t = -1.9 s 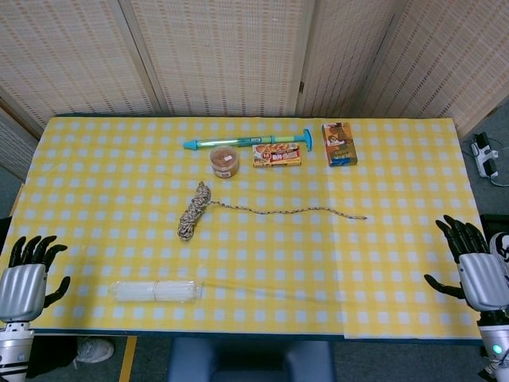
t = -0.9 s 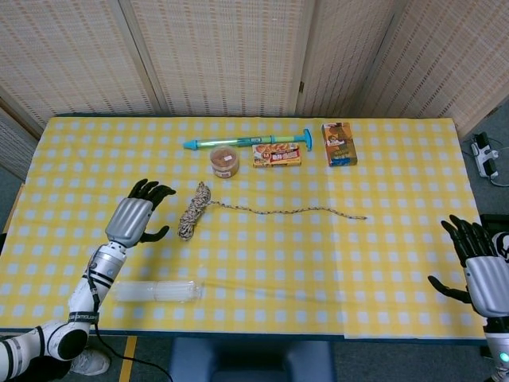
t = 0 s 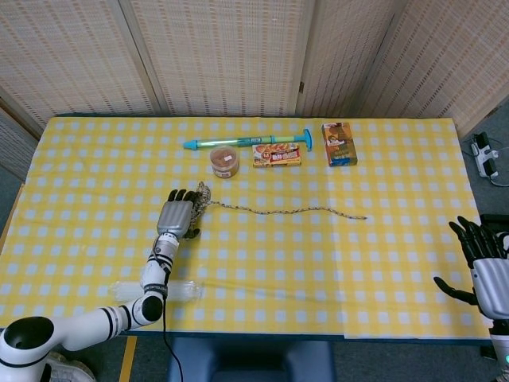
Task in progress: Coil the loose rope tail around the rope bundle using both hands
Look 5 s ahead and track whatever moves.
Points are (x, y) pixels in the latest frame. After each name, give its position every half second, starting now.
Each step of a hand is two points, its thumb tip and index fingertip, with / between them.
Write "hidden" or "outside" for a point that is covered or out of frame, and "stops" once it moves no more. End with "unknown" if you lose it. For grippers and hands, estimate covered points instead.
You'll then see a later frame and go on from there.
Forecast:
speckled rope bundle: (196, 210) (196, 208) (197, 208) (198, 211) (201, 220) (203, 230) (202, 233) (202, 234) (202, 234) (201, 233) (210, 231)
left hand: (198, 230)/(200, 195) (182, 222)/(182, 199) (183, 221)/(182, 208) (184, 223)/(184, 211) (186, 230)/(186, 218) (187, 240)/(187, 227) (187, 242)/(187, 229) (187, 243)/(187, 230) (186, 244)/(186, 231) (185, 243)/(185, 231) (195, 242)/(195, 228)
right hand: (434, 278)/(449, 223) (435, 277)/(450, 222) (435, 277)/(450, 222) (429, 274)/(442, 219) (403, 259)/(407, 213) (357, 233)/(354, 206) (331, 219)/(328, 203) (325, 215)/(322, 205) (323, 213)/(322, 207) (322, 213)/(321, 208) (314, 213)/(314, 209)

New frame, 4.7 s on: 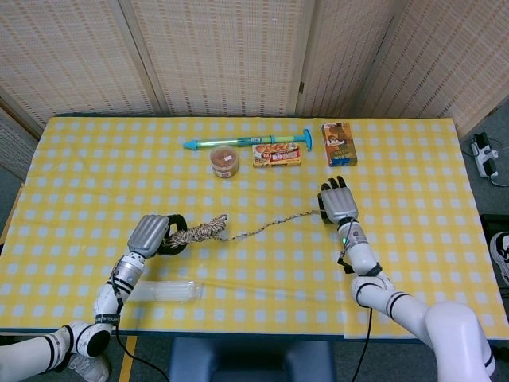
speckled rope bundle: (200, 232) (217, 230) (248, 241) (241, 230) (216, 198) (197, 178) (219, 197) (234, 223) (245, 240) (237, 229) (218, 208)
left hand: (185, 243)/(185, 230) (201, 241)/(202, 227) (233, 251)/(234, 236) (235, 242)/(233, 228) (213, 212)/(208, 201) (194, 198)/(188, 183) (208, 218)/(205, 200) (219, 239)/(218, 220) (229, 251)/(231, 234) (223, 243)/(222, 227) (210, 223)/(206, 209)
right hand: (321, 213)/(321, 208) (309, 214)/(309, 209) (264, 202)/(264, 197) (243, 213)/(243, 208) (267, 231)/(267, 225) (291, 233)/(292, 228) (274, 215)/(275, 210) (257, 204)/(257, 198) (243, 201)/(243, 195) (240, 212)/(239, 207) (244, 231)/(244, 226)

